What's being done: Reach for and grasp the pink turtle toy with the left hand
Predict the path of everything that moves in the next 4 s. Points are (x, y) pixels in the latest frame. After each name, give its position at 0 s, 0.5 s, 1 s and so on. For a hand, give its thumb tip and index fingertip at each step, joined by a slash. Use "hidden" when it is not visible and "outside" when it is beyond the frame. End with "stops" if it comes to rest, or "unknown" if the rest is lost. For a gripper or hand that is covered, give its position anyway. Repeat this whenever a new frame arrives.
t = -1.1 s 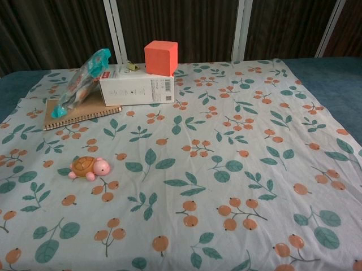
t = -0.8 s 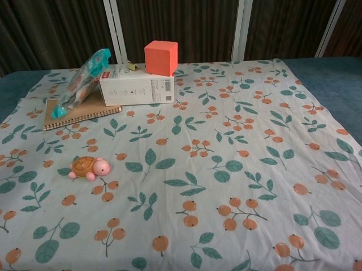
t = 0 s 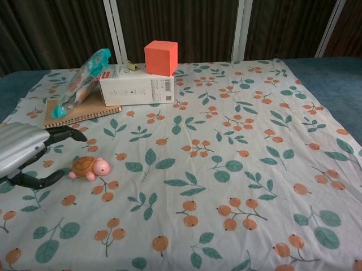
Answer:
left hand: (63, 172)/(86, 140) (75, 180)/(94, 155) (77, 178)/(88, 159) (79, 174)/(87, 159) (80, 175)/(92, 155) (79, 174)/(94, 151) (79, 168)/(86, 155) (80, 172)/(93, 153) (79, 176)/(99, 132)

